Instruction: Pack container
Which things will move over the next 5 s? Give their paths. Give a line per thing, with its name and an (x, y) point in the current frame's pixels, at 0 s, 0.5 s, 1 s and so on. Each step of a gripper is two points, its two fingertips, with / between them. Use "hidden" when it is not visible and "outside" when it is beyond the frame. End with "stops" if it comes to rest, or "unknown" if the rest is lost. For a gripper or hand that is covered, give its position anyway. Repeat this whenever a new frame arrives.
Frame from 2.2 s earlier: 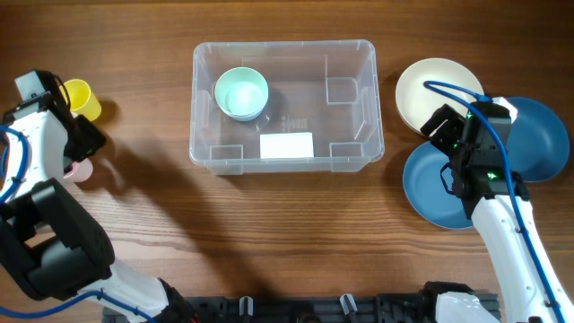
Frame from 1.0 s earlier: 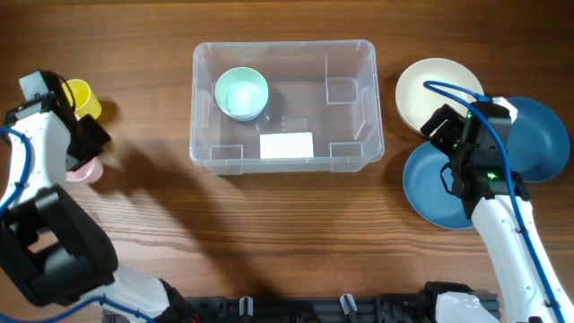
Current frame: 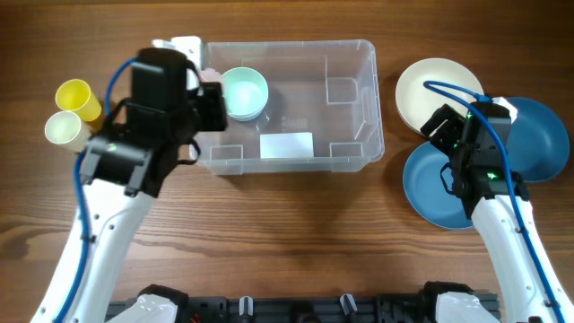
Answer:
pink cup: (205, 83) hidden hidden hidden hidden (218, 147) (226, 146) stops
robot's left gripper: (219, 92)/(219, 92) (233, 125)/(233, 125) (227, 147)/(227, 147) (236, 136)/(236, 136) (231, 139)/(231, 139) (233, 141)/(233, 141) (244, 141)/(244, 141) (242, 142)/(243, 142) (238, 145)/(246, 145) (227, 138)/(236, 137) (200, 111)/(215, 109)

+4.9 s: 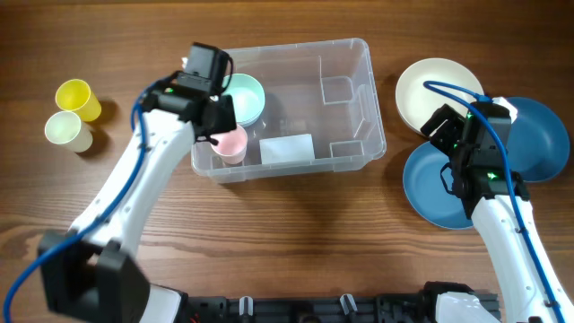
robot's left gripper: (207, 119)/(220, 117) (171, 133)/(171, 133) (212, 177)/(212, 177) (225, 176)/(226, 176) (224, 175)/(224, 175) (213, 177)/(213, 177) (162, 169)/(162, 169) (67, 122)/(67, 122) (61, 117)/(66, 115) (78, 122)/(94, 118) (71, 125)/(84, 121)

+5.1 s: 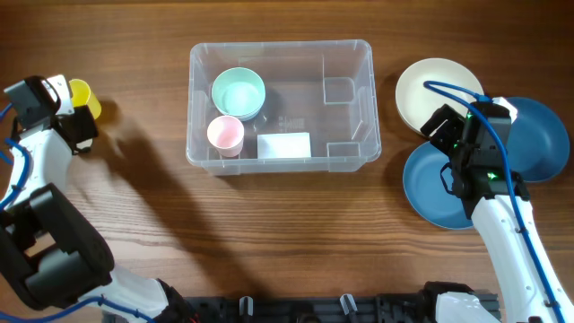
cream cup: (68, 131) hidden hidden hidden hidden hidden hidden hidden (225, 135) stops
robot's left gripper: (74, 126)/(87, 122) (86, 129)/(86, 129) (73, 122)/(74, 122) (118, 98)/(118, 98) (230, 109)/(230, 109) (239, 122)/(239, 122) (237, 128)/(238, 128) (226, 118)/(252, 126) (158, 82)/(197, 86) (57, 92)/(90, 85) (72, 94)/(100, 87)

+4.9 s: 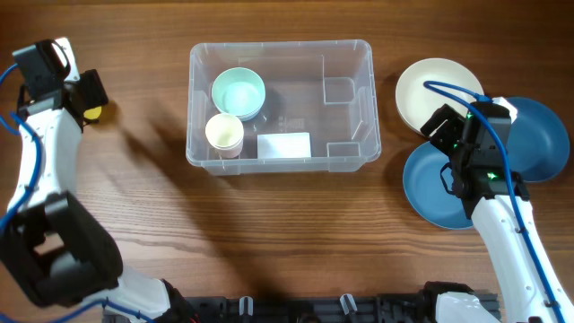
yellow cup: (79, 100) (79, 100) hidden hidden hidden hidden hidden (223, 125) stops
robot's left gripper: (67, 93)/(96, 85) (82, 96)/(107, 92) (94, 99)/(101, 98) (96, 96)/(96, 96) (116, 65)/(116, 65) (190, 100)/(190, 100) (226, 122)/(226, 122) (235, 117)/(235, 117) (223, 111)/(247, 115) (112, 101)/(157, 82) (75, 113)/(118, 86)

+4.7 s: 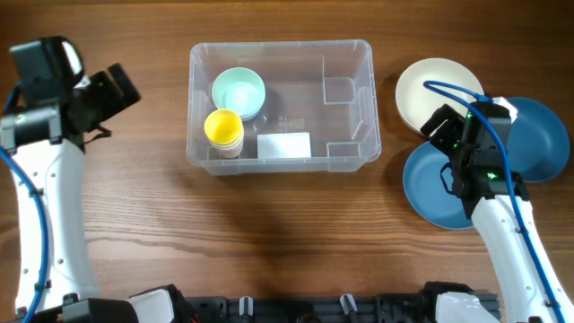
blue plate: (449, 184) (449, 184) (449, 184) (449, 184) (449, 184) (449, 184) (449, 182) (448, 180) (438, 187) (415, 156) (392, 126)
robot's right gripper: (438, 113)/(474, 140) (438, 113)/(474, 140) (434, 120)/(470, 147) (458, 167)/(491, 202) (490, 192)/(512, 233) (476, 198)/(494, 226) (467, 209)/(478, 226) (470, 216)/(471, 217) (465, 221)/(465, 221) (499, 187)/(499, 187) (495, 126)/(496, 126)

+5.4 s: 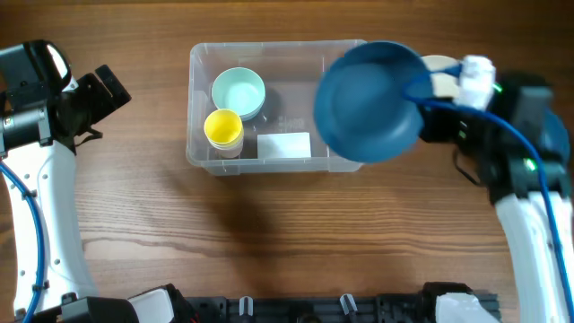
blue plate: (373, 101) (323, 91) (306, 110) (305, 118) stops
robot's right gripper: (417, 98)/(418, 98) (371, 81)/(372, 81) (344, 99)/(345, 99) (335, 105)/(353, 100) (352, 95)/(373, 92) (494, 107)/(512, 119) (467, 122)/(481, 137) (460, 124)/(471, 141) (456, 125)/(466, 142) (451, 130)/(459, 144) (455, 133)/(456, 135)

